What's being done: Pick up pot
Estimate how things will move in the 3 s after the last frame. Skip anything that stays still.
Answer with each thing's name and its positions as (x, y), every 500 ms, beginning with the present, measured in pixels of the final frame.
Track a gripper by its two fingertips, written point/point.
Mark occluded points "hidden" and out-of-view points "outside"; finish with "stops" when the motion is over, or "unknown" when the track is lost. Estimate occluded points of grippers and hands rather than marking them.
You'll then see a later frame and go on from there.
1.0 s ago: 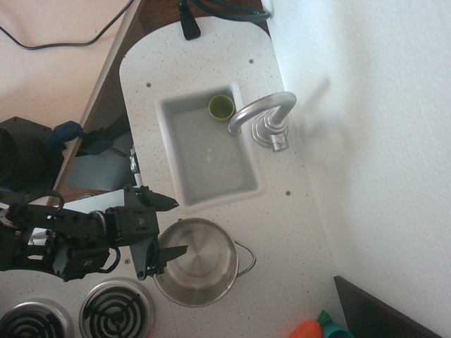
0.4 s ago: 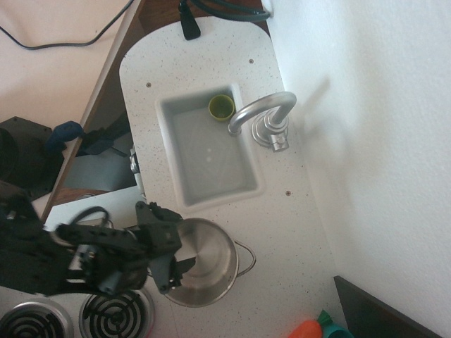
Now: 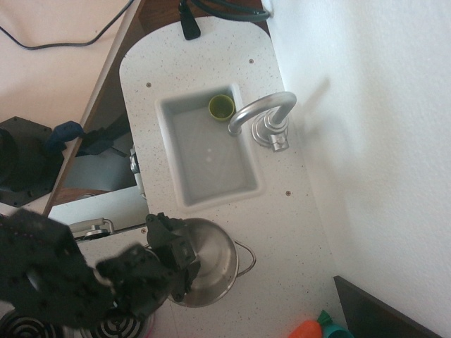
steel pot: (197, 262) (197, 262) (196, 256) (194, 250) (192, 248) (189, 268) (180, 290)
black robot gripper: (186, 223)/(200, 263) (181, 205)/(196, 241) (180, 188)/(194, 220) (182, 189)/(192, 213) (187, 198)/(192, 211) (189, 214)/(191, 227) (186, 232)/(184, 246)

